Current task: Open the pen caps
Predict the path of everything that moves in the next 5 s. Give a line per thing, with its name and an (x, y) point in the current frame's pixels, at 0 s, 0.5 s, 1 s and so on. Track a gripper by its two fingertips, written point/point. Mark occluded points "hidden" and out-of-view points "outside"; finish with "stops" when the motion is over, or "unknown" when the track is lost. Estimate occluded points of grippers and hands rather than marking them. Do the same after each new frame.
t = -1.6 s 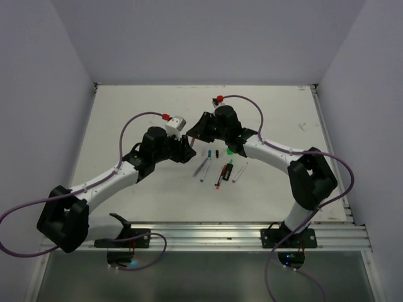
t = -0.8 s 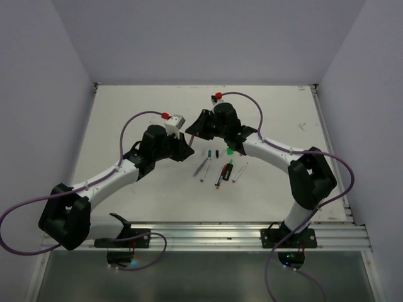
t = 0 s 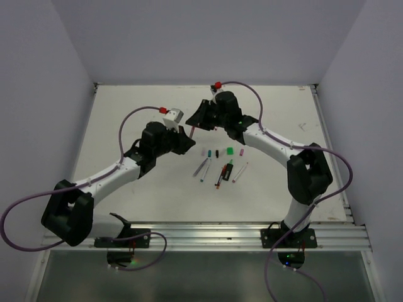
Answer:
pink highlighter pen: (190, 136) (190, 132) (189, 141) (189, 166) (187, 163) (189, 161) (193, 163) (194, 165) stops
robot's left gripper: (194, 144)/(195, 144) (194, 140)/(195, 140) (192, 134)/(193, 134) (191, 176)/(191, 177) (186, 169)/(187, 169) (187, 167)/(189, 167) (187, 165)/(192, 166) (172, 156)/(185, 158) (163, 155)/(179, 155) (166, 157)/(182, 156) (168, 155)/(184, 153)
robot's right gripper: (188, 121)/(190, 121) (187, 116)/(189, 117) (185, 110)/(187, 110) (230, 41)/(232, 43) (221, 79)/(223, 80) (207, 114)/(209, 115) (201, 128)/(203, 129) (197, 144)/(199, 144) (199, 146)/(201, 146) stops

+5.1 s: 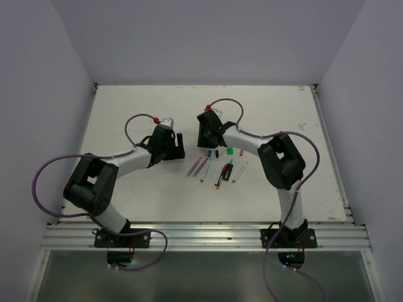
white marker with red end: hidden (218, 123) (218, 123) (220, 122) (214, 121) (200, 123) (188, 126) (186, 126) (185, 127) (183, 129) (182, 134)
red marker cap: (220, 114) hidden hidden hidden hidden (198, 111) (185, 113) (185, 113) (184, 115) (184, 117) (184, 122)
robot's left gripper: (168, 154)/(184, 153) (158, 144)/(178, 142) (151, 147)/(172, 144) (151, 148)/(172, 146) (157, 146)/(176, 144) (168, 120)/(186, 117) (170, 133)/(184, 130) (179, 134)/(189, 133) (180, 136)/(190, 135) (185, 135)/(186, 135) (183, 146)/(183, 146)
robot's right gripper: (199, 145)/(204, 145) (214, 105)/(221, 106) (220, 120)/(226, 121) (218, 120)/(224, 121) (220, 126)/(221, 126) (195, 119)/(196, 119) (187, 124)/(188, 124) (185, 124)/(186, 124) (183, 127)/(184, 127) (182, 128)/(183, 128) (182, 125)/(191, 126)

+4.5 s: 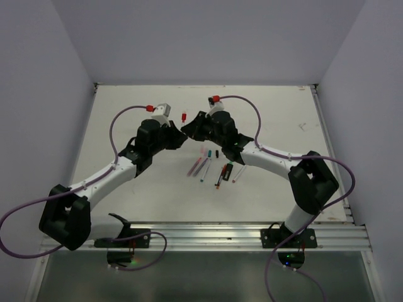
white marker with red end: (183, 130) (182, 134) (182, 139) (181, 142) (182, 143) (183, 144) (182, 146) (181, 146) (181, 143) (182, 139) (182, 137)
red marker cap: (184, 117) (184, 122) (185, 127) (185, 131) (186, 131) (186, 133) (185, 135) (184, 136) (183, 132) (185, 127) (185, 125)
robot's left gripper: (185, 136)/(185, 136) (183, 147)/(183, 147) (184, 147)/(184, 147) (184, 148)/(184, 148) (185, 149)/(185, 149) (180, 147)/(189, 150) (185, 144)/(188, 145) (186, 145)/(187, 146) (186, 142)/(187, 142) (187, 138)/(188, 138) (188, 135)/(188, 136)
robot's right gripper: (182, 129)/(183, 129) (182, 122)/(191, 124) (179, 120)/(188, 122) (180, 123)/(187, 125) (181, 127)/(182, 127) (180, 128)/(182, 128) (181, 130)/(182, 131) (179, 129)/(181, 130) (179, 125)/(180, 125) (180, 119)/(182, 120) (181, 116)/(183, 116)

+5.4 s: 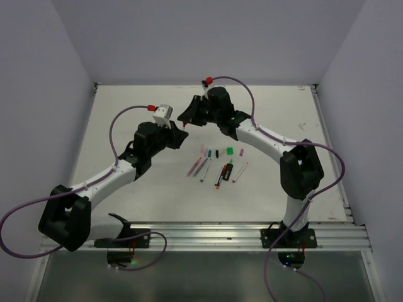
white marker with red end: (182, 135) (183, 169) (184, 166) (186, 164) (187, 166) stops
red marker cap: (184, 123) (212, 80) (211, 102) (205, 126) (202, 143) (199, 147) (197, 148) stops
robot's left gripper: (187, 136)/(188, 136) (187, 179)/(188, 180) (188, 162)/(189, 162) (187, 166)/(188, 166) (186, 163)/(189, 164) (184, 162)/(189, 164) (177, 157)/(188, 159) (151, 131)/(173, 131) (107, 110)/(135, 105) (68, 138)/(98, 127) (69, 154)/(98, 143)
robot's right gripper: (181, 116)/(182, 116) (229, 51)/(231, 52) (215, 93)/(217, 94) (195, 133)/(197, 133) (198, 143)/(200, 144) (196, 142)/(199, 143) (196, 143)/(201, 144) (202, 106)/(220, 107) (272, 92)/(300, 97) (330, 121)/(364, 131) (327, 136)/(360, 144)

